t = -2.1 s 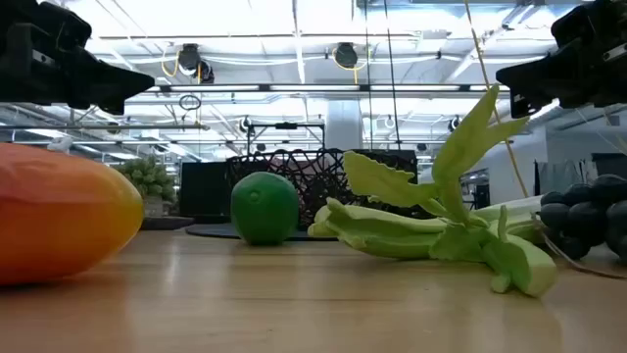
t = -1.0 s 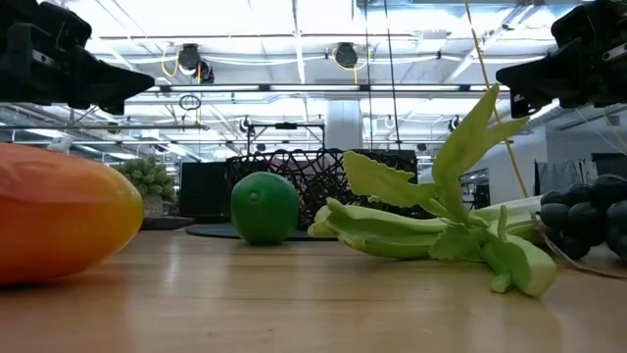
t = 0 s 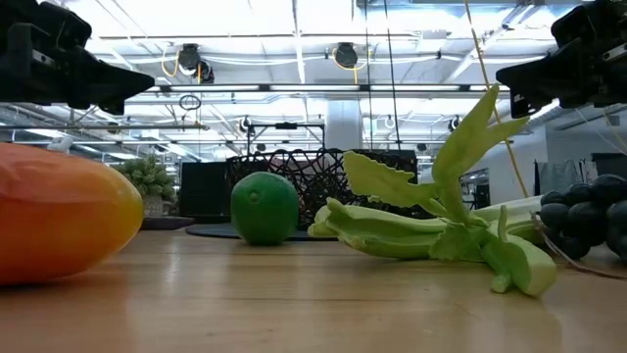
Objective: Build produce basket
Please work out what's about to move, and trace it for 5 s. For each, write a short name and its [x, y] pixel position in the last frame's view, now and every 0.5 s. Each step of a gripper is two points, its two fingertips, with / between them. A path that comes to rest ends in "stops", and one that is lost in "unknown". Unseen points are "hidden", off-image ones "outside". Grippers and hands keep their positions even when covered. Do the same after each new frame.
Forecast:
robot's left gripper: [155, 83]/[152, 82] [155, 83]/[153, 82] [155, 83]/[152, 82] [155, 83]/[152, 82] [155, 83]/[153, 82] [155, 83]/[153, 82] [155, 83]/[153, 82] [155, 83]/[152, 82] [155, 83]/[152, 82] [155, 83]/[153, 81] [153, 32]/[151, 30]
robot's right gripper: [499, 92]/[499, 92] [499, 92]/[499, 92] [499, 92]/[499, 92] [499, 92]/[499, 92] [498, 92]/[498, 92] [497, 29]/[497, 29] outside outside outside stops

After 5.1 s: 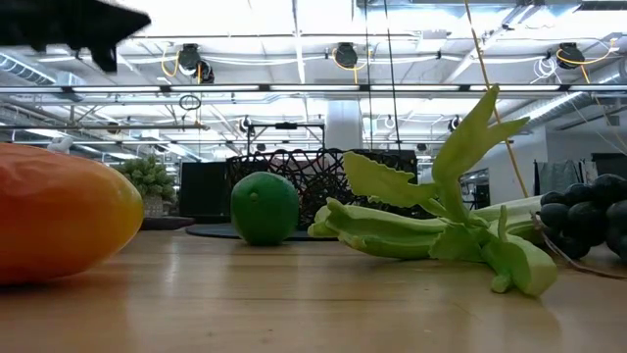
green celery stalk: [451, 222] [451, 222] [451, 222] [451, 222] [451, 222] [451, 222] [451, 222] [451, 222] [452, 223] [414, 214] [402, 131]
robot's left gripper: [152, 18]/[150, 15] outside outside outside outside outside outside outside outside outside outside
robot's right gripper: outside outside outside outside outside/[439, 1] [481, 75]/[475, 96] [528, 152]/[503, 175] [551, 194]/[515, 210] [551, 206]/[523, 219] [538, 185]/[522, 201] [500, 102]/[494, 125]

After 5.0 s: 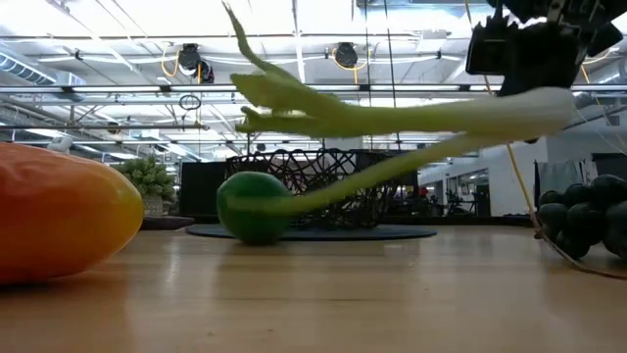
green celery stalk: [402, 126] [412, 39] hidden hidden hidden hidden hidden hidden hidden hidden [377, 0]
robot's right gripper: [500, 98]/[494, 122] [465, 25]/[461, 53] outside outside outside outside outside outside outside outside outside

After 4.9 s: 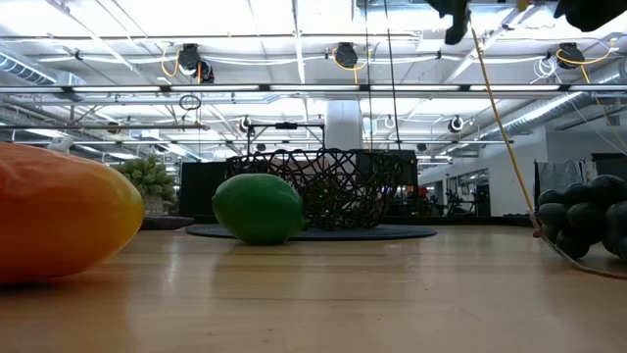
green celery stalk: hidden [346, 27] [309, 81] [288, 128] [283, 149] [283, 161] [279, 171] stops
robot's left gripper: outside outside outside outside outside outside outside outside [153, 7]/[153, 3] outside outside
robot's right gripper: outside [367, 18]/[375, 29] [340, 84]/[349, 92] [328, 134]/[337, 139] [331, 148]/[340, 152] [331, 149]/[341, 154] [327, 145]/[343, 153] [329, 94]/[340, 109] [377, 44]/[384, 68] [393, 16]/[398, 43] [409, 6]/[409, 36]

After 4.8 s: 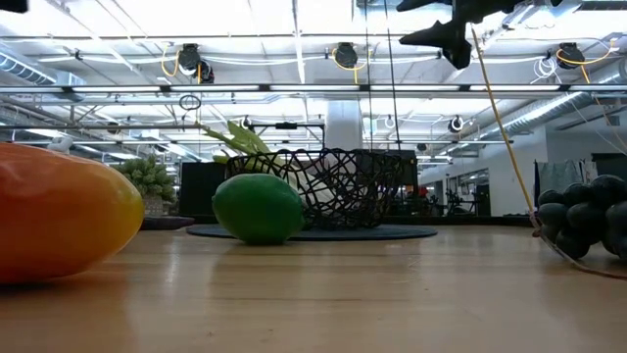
red-orange mango: [44, 213] [44, 213] [44, 213] [49, 213] [110, 71] hidden hidden hidden hidden [262, 0] [265, 4]
robot's left gripper: outside outside outside [10, 263]/outside [124, 147]/[119, 60] outside outside outside outside outside [273, 7]/outside
robot's right gripper: [399, 12]/[402, 40] [420, 6]/[418, 37] outside/[435, 16] outside/[441, 3] outside/[441, 3] outside/[440, 4] outside/[437, 9] outside/[434, 13] outside/[433, 16] outside/[427, 29] outside/[420, 8]

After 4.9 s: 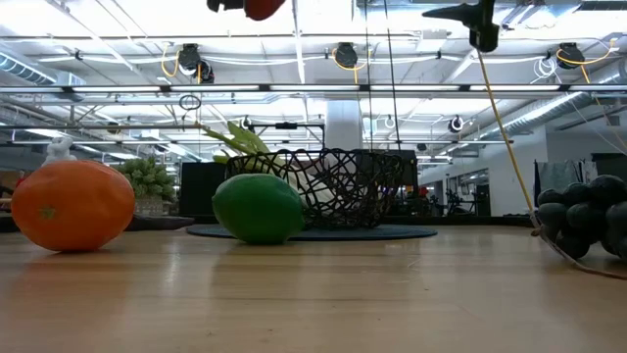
red-orange mango: [265, 2] [265, 10] [274, 60] [281, 114] [280, 167] [278, 196] stops
robot's left gripper: [274, 1]/outside [266, 30]/outside [276, 51]/[290, 25] [278, 128]/[291, 118] [265, 168]/[280, 166] [273, 108]/[290, 97] [267, 52]/[275, 33] [219, 4]/outside [215, 1]/outside [214, 3]/outside [212, 13]/[211, 3]
robot's right gripper: outside/[423, 13] outside/[419, 4] [418, 11]/[424, 33] [423, 30]/[428, 42] [434, 26]/[439, 38] [432, 26]/[439, 43] [426, 10]/[434, 38] outside/[406, 21] outside outside outside

